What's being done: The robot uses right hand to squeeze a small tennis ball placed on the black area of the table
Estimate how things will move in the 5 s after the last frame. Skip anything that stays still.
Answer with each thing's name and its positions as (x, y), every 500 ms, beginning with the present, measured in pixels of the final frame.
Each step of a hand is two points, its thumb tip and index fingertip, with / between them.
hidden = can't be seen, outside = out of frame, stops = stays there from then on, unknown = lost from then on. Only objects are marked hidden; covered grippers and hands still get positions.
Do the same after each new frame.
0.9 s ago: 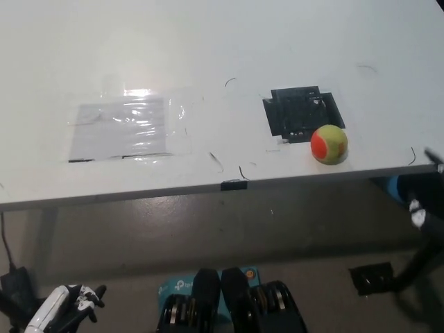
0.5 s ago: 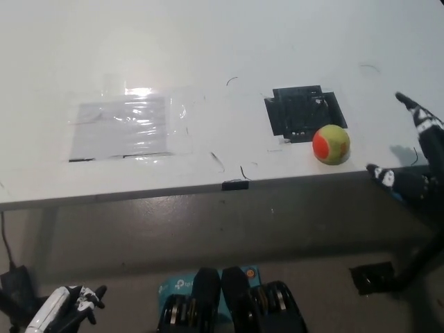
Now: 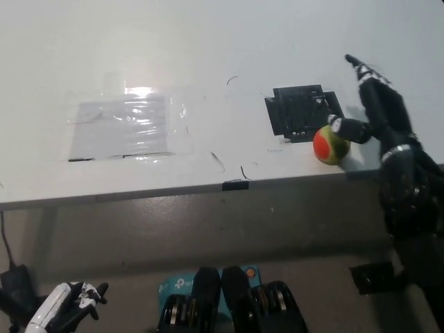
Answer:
orange and yellow tennis ball: (330, 144) (330, 144) (321, 148) (328, 145) (330, 152) (343, 139) (373, 102) (373, 103) (373, 114) (366, 118) (343, 124)
left robot hand: (105, 302)/(106, 285) (106, 302)/(108, 285) (106, 302)/(109, 284) (110, 297)/(112, 280) (113, 297)/(115, 281) (114, 300)/(116, 283) (112, 303)/(114, 288) (109, 307)/(113, 289) (109, 309)/(112, 292) stops
right robot hand: (330, 119)/(348, 57) (295, 138)/(314, 95) (296, 145)/(316, 108) (305, 140)/(324, 105) (307, 142)/(321, 123) (319, 129)/(329, 118) (346, 92)/(352, 79) (348, 91)/(355, 77) (348, 101)/(356, 86) (342, 107)/(348, 93) (318, 117)/(325, 103)

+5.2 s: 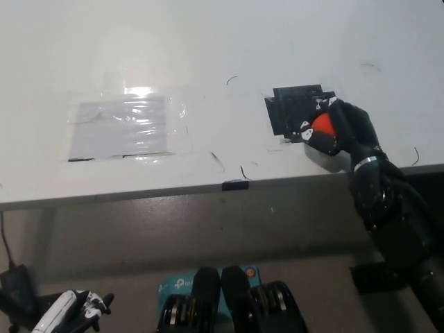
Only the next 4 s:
orange and yellow tennis ball: (330, 130) (321, 135) (323, 142) (329, 155) stops
right robot hand: (305, 124)/(314, 109) (293, 132)/(307, 93) (289, 135)/(310, 86) (290, 131)/(318, 67) (320, 111)/(344, 45) (424, 135)/(443, 148) (438, 271)/(443, 266) (427, 298)/(441, 291) (402, 297)/(427, 275)

